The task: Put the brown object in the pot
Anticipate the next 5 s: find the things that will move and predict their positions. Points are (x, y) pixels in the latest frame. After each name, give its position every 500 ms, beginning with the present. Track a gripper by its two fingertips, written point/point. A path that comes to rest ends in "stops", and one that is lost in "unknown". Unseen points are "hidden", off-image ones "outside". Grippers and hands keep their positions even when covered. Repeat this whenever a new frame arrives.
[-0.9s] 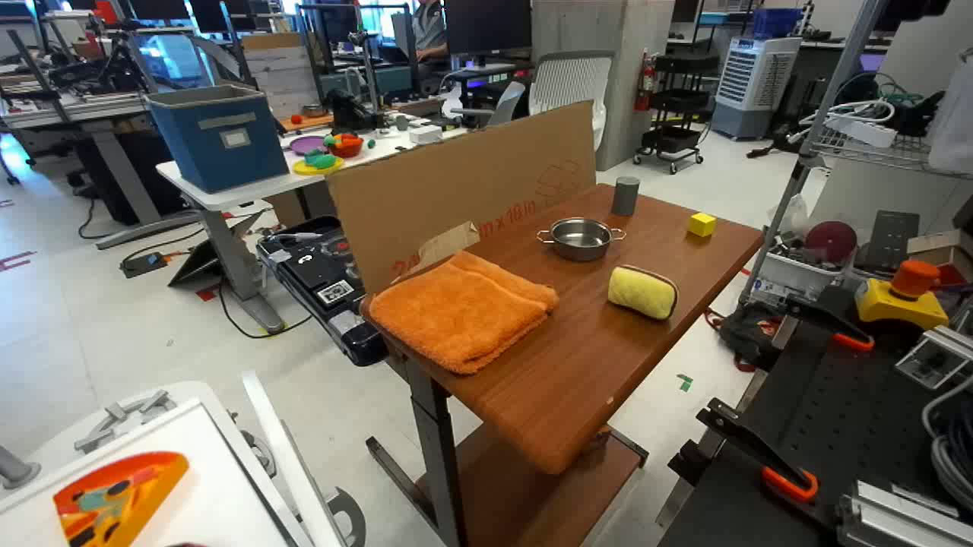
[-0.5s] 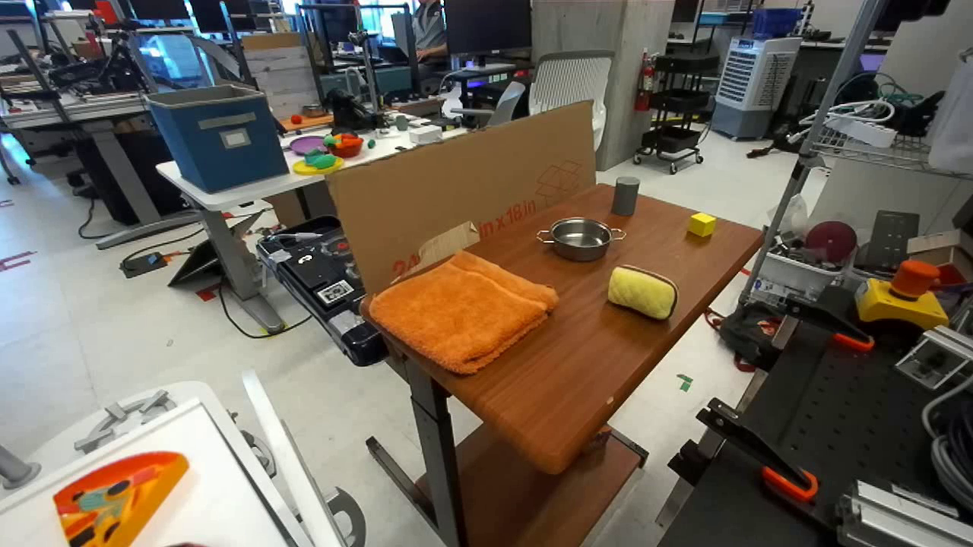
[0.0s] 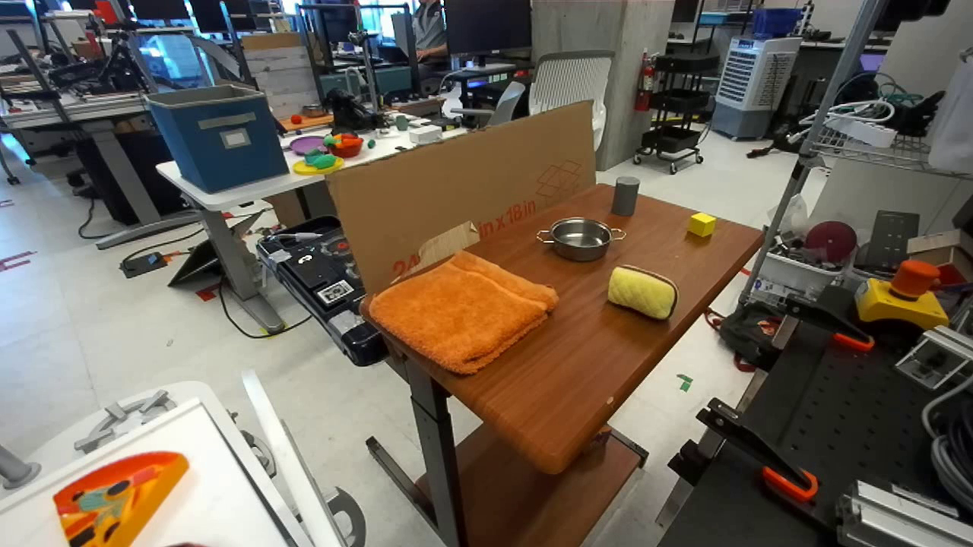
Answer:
yellow and brown sponge: (642, 292) (642, 292) (642, 292) (642, 292) (642, 292) (638, 284) (610, 236) (592, 206) (586, 209) (583, 224) (581, 234)
gripper: (927, 13)/(904, 20) (895, 53)/(867, 67) (759, 163)/(723, 192) (699, 223)/(663, 260) (672, 266)/(636, 305) (651, 289)/(635, 306) (615, 243)/(609, 249) (599, 207)/(592, 211) (597, 215)/(590, 219) (601, 220)/(580, 233) (622, 193)/(579, 220)

